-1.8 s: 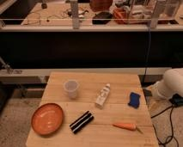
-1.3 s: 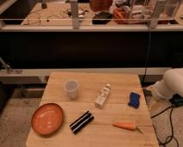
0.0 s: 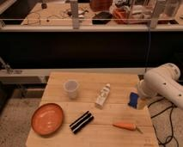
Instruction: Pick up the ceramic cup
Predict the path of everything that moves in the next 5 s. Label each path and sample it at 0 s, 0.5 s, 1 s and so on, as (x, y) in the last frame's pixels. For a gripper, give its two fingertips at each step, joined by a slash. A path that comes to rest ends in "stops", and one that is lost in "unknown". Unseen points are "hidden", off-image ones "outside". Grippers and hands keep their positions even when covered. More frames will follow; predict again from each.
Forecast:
robot's right gripper: (139, 106)/(134, 85) (130, 104)/(123, 83) (122, 102)/(113, 82) (115, 101)/(105, 82) (108, 99)/(96, 81) (102, 96)/(90, 80) (98, 94)/(86, 79) (96, 92)/(83, 77) (93, 90)/(79, 76) (90, 89)/(75, 76) (87, 89)/(72, 77)

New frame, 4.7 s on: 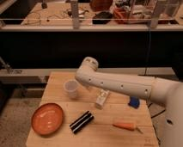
translucent plastic cup: (71, 89) (71, 89) (71, 89) (71, 88) (71, 88) (70, 87) (70, 87) (70, 86) (69, 87) (68, 87) (68, 87)
robot's right gripper: (89, 89)/(75, 76) (86, 89)/(71, 77) (83, 89)/(68, 78) (82, 89)/(67, 79) (77, 87)/(71, 83) (74, 85)/(72, 84) (74, 85)/(72, 84) (73, 84)/(72, 84) stops

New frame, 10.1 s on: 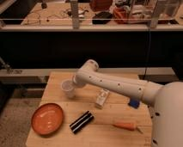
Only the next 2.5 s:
robot's right gripper: (78, 88)/(66, 83) (76, 87)/(69, 85) (75, 86)/(71, 85) (76, 87)/(70, 85) (79, 88)/(67, 84) (76, 87)/(71, 85)

